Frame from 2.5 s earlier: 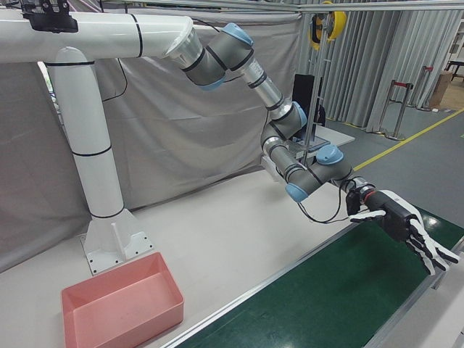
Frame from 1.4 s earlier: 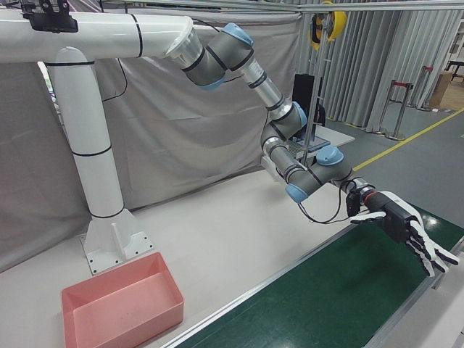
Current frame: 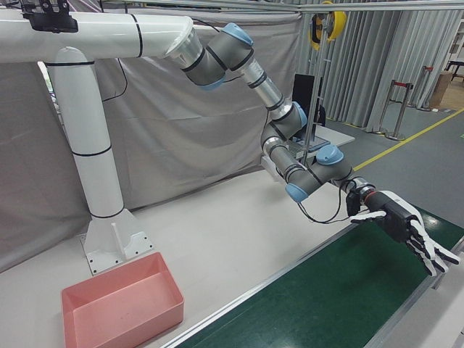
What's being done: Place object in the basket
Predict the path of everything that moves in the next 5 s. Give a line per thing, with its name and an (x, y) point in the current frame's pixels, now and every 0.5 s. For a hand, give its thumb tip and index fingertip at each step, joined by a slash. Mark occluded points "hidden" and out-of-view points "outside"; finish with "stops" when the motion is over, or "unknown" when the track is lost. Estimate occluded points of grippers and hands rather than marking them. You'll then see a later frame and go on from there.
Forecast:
drink bottle with yellow cap: hidden hidden hidden hidden (199, 344) (215, 341) (230, 337) (245, 331) (258, 326) (269, 322) (266, 316)
five-fingered robot hand: (350, 219)/(458, 262) (350, 219)/(458, 262) (350, 219)/(458, 262) (349, 223)/(457, 269) (347, 232)/(454, 282) (325, 246)/(432, 311) (304, 259)/(409, 339) (274, 272)/(361, 347) (256, 281)/(326, 347) (247, 288)/(302, 347) (235, 292)/(274, 343)

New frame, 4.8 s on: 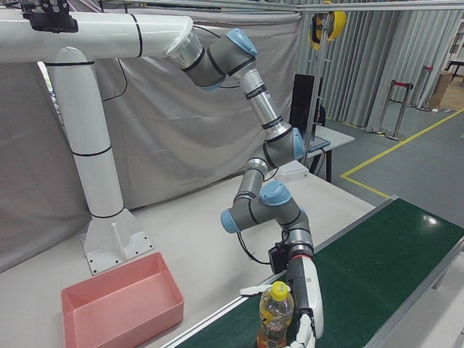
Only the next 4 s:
drink bottle with yellow cap: (276, 319) (253, 311) (215, 302) (139, 287) (97, 277) (82, 271) (82, 279) (94, 296) (104, 311)
five-fingered robot hand: (241, 292)/(289, 347) (226, 292)/(252, 335) (196, 287)/(203, 322) (126, 269)/(121, 305) (88, 257)/(74, 292) (76, 249)/(55, 282) (76, 240)/(46, 281) (83, 231)/(43, 285) (90, 223)/(41, 289)

